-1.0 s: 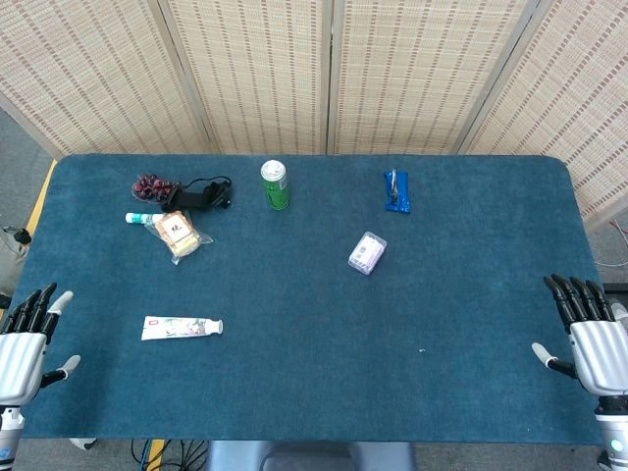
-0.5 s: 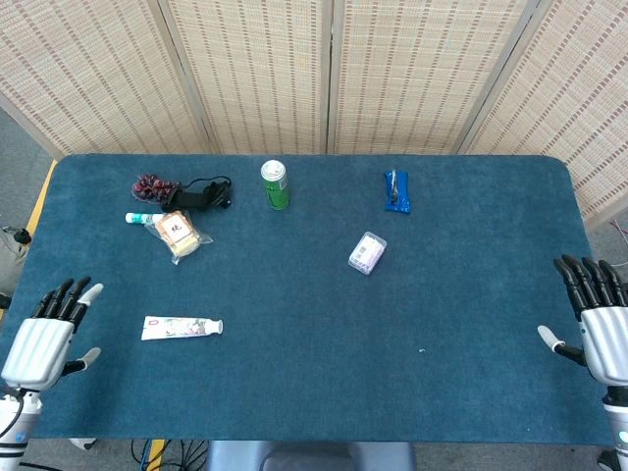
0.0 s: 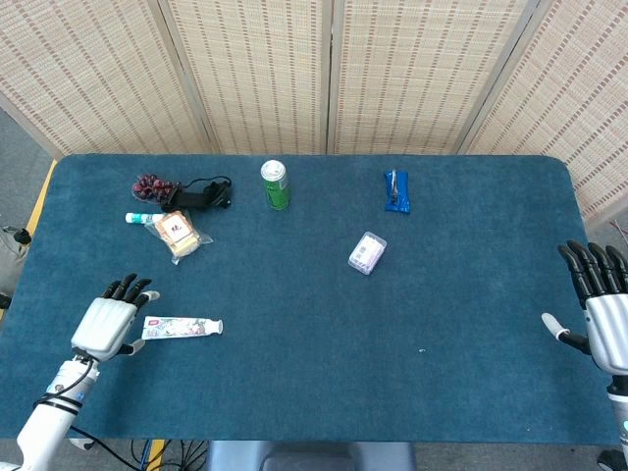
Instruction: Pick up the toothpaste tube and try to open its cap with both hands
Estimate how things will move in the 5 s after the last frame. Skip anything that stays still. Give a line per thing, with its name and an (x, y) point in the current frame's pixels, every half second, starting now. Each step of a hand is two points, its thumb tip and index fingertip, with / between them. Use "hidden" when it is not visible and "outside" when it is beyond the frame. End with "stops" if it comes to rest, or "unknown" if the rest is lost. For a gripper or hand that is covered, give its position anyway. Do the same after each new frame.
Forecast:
white floral toothpaste tube: (182, 328) (182, 328) (182, 328) (182, 330) (181, 332) (180, 329) (185, 324) (198, 316) (219, 309) (242, 311) (256, 317)
left robot hand: (143, 341)/(158, 294) (161, 343)/(173, 305) (174, 342)/(183, 312) (181, 343)/(187, 318) (183, 343)/(188, 321) (181, 339)/(187, 319) (186, 333)/(190, 315) (195, 323)/(199, 307) (215, 316)/(218, 300) (238, 318)/(240, 302) (253, 324)/(255, 309)
right robot hand: (544, 315)/(559, 246) (546, 316)/(562, 247) (549, 318)/(566, 250) (551, 322)/(568, 253) (551, 324)/(568, 256) (551, 326)/(569, 257) (524, 329)/(532, 265) (457, 334)/(440, 281) (394, 349)/(362, 307) (354, 351)/(319, 312) (335, 352)/(299, 315)

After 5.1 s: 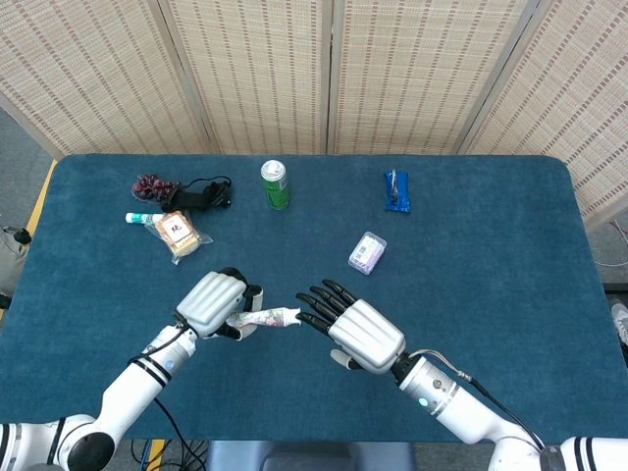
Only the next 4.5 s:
white floral toothpaste tube: (258, 318) (261, 319) (260, 317) (257, 315) (255, 312) (256, 316) (255, 321) (245, 311) (230, 303) (213, 308)
left robot hand: (255, 325)/(257, 310) (259, 326)/(260, 310) (257, 324)/(258, 308) (255, 322)/(256, 306) (253, 319)/(254, 304) (256, 323)/(256, 308) (258, 329)/(259, 312) (247, 318)/(249, 303) (228, 310)/(230, 295) (206, 303)/(218, 282)
right robot hand: (332, 352)/(296, 316) (327, 352)/(291, 316) (330, 351)/(295, 314) (333, 350)/(299, 313) (335, 348)/(302, 310) (335, 345)/(303, 309) (335, 344)/(305, 307) (354, 337)/(323, 297) (395, 324)/(368, 279) (433, 313)/(411, 265)

